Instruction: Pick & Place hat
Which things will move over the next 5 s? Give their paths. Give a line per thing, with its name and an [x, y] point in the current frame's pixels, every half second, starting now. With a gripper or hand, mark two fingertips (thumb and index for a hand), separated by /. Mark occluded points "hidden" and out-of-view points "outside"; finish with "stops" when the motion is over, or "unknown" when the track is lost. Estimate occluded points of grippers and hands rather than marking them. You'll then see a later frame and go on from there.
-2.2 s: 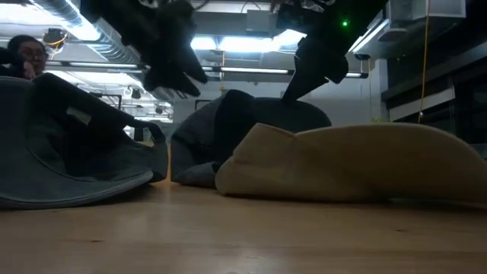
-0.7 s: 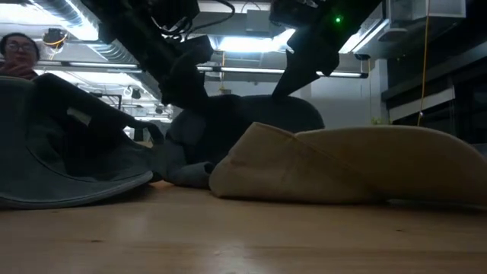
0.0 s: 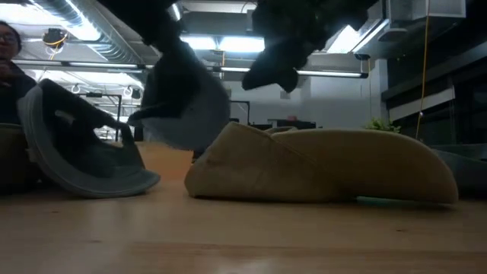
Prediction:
blue-gray baseball cap: [183, 99] [189, 72] [190, 44] [197, 31] [204, 28] [205, 38] [209, 68] [213, 97] [213, 96] [215, 102] [218, 102]
robot's left gripper: [190, 56]/[190, 56] [188, 24]/[188, 24] outside outside outside outside [191, 14]/[191, 8] [167, 29]/outside [164, 62]/[178, 39] [184, 72]/[199, 50] [200, 78]/[214, 54]
robot's right gripper: [244, 85]/[245, 89] [224, 37]/[225, 48] [217, 10]/[219, 45] [217, 8]/[218, 44] outside/[213, 21] [214, 1]/[214, 5] [218, 31]/[218, 31] [228, 68]/[228, 68] [230, 74]/[230, 75] stops

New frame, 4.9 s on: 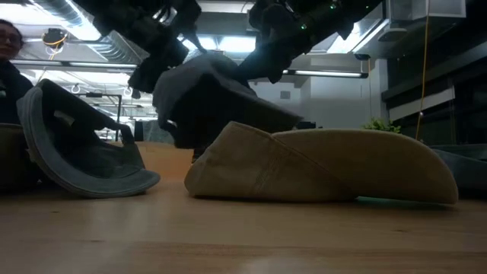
blue-gray baseball cap: [218, 102] [218, 102] [210, 99] [198, 94] [187, 89] [171, 78] [135, 99] [122, 110] [128, 122] [126, 128] [125, 131]
hand on the left: outside [35, 76]/[44, 72] outside outside outside outside outside outside [65, 56]/[69, 42] [34, 57]/[39, 45] [17, 55]/[22, 44]
robot's left gripper: [194, 81]/[209, 58] [208, 83]/[221, 63] [218, 63]/[218, 62] [218, 60]/[219, 60] [203, 54]/[203, 54] [174, 40]/[175, 40] [144, 66]/[144, 66] [141, 78]/[141, 78] [144, 98]/[144, 98] [131, 104]/[133, 103] [125, 99]/[135, 94]
robot's right gripper: [232, 78]/[232, 78] [229, 72]/[229, 72] [234, 79]/[234, 79] [236, 80]/[237, 83] [234, 72]/[240, 91] [234, 72]/[240, 91] [234, 76]/[241, 93] [235, 81]/[243, 96] stops

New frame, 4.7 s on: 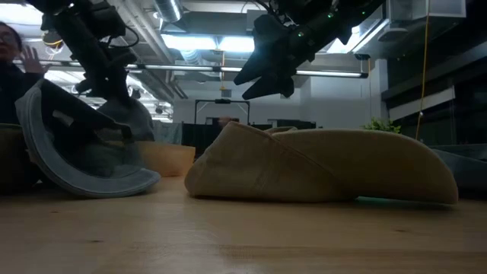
tan baseball cap: [320, 164] [320, 164] [320, 164] [320, 164] [320, 164] [320, 164] [320, 164] [320, 164] [313, 156] [283, 113] [253, 70]
hand on the left: [21, 58]/[27, 46] [14, 53]/[19, 42] [7, 49]/[11, 38] [7, 53]/[12, 45] [11, 63]/[20, 58] [15, 74]/[27, 72] [14, 81]/[27, 80] [12, 84]/[24, 82] outside outside outside
robot's left gripper: [125, 107]/[130, 105] [129, 83]/[139, 78] [143, 47]/[148, 31] [144, 36]/[145, 15] [151, 50]/[151, 27] [148, 66]/[144, 41] [143, 50]/[136, 10] [100, 24]/outside [88, 27]/outside [109, 35]/outside [93, 31]/outside
robot's right gripper: [236, 83]/[243, 97] [236, 83]/[244, 97] [236, 82]/[243, 97] [237, 79]/[243, 96] [286, 101]/[284, 120] [289, 80]/[287, 102] [325, 38]/[317, 75] [354, 106]/[346, 130] [341, 149]/[342, 156] [332, 148]/[333, 148] outside

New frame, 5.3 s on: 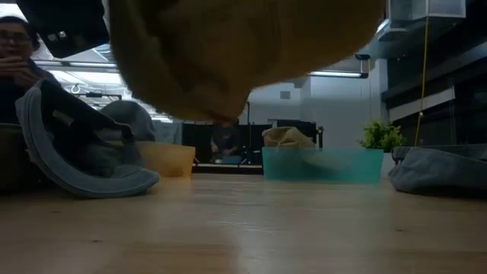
tan baseball cap: [234, 44] [268, 47] [253, 49] [232, 32] [217, 24] [227, 22] [240, 26] [243, 29] [218, 18] [220, 24] [224, 28]
hand on the left: [11, 59]/[24, 59] [21, 65]/[17, 48] outside outside outside outside outside outside outside outside outside
hand on the right: [24, 68]/[14, 72] [64, 75]/[67, 65] [59, 81]/[50, 81] outside outside outside outside outside outside outside outside
robot's left gripper: [91, 30]/outside [137, 9]/outside [170, 27]/outside [171, 48]/[173, 35] [190, 49]/[200, 39] [207, 32]/[207, 31] outside outside [180, 15]/[183, 9] outside outside

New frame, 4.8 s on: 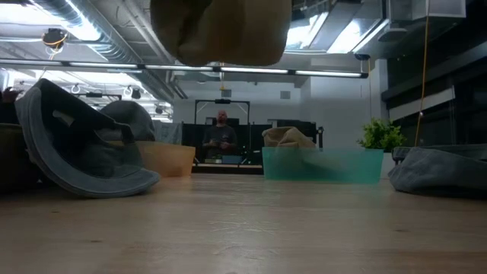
tan baseball cap: [221, 27] [226, 27] [219, 18] [212, 11] [202, 19] [191, 28] [184, 34] [187, 34] [175, 37] [211, 33] [258, 28]
hand on the left: outside outside outside outside outside outside outside outside [98, 97]/[108, 97] [126, 95]/[133, 98] [128, 93]/[134, 97]

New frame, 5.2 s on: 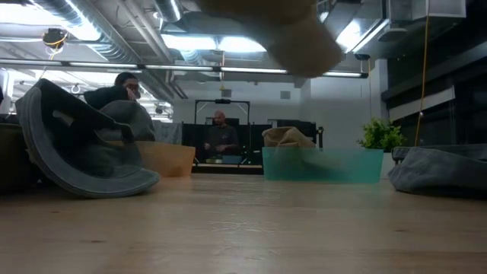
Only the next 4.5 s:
tan baseball cap: [275, 26] [256, 39] [237, 51] [236, 53] [247, 47] [242, 48] [225, 49] [213, 47] [213, 50] [213, 53]
hand on the left: [129, 91]/[135, 96] [102, 81]/[108, 82] [75, 71]/[81, 68] outside outside outside outside outside outside outside
robot's left gripper: outside outside outside [216, 26]/[227, 14] [213, 34]/[225, 25] [227, 21]/[228, 19] outside outside outside [225, 1]/outside
robot's right gripper: outside [278, 4]/[278, 5] [251, 23]/[251, 23] [242, 11]/[242, 12] outside outside [253, 6]/[252, 13] [273, 21]/[268, 35] [289, 25]/[283, 36] [286, 33]/[284, 45]

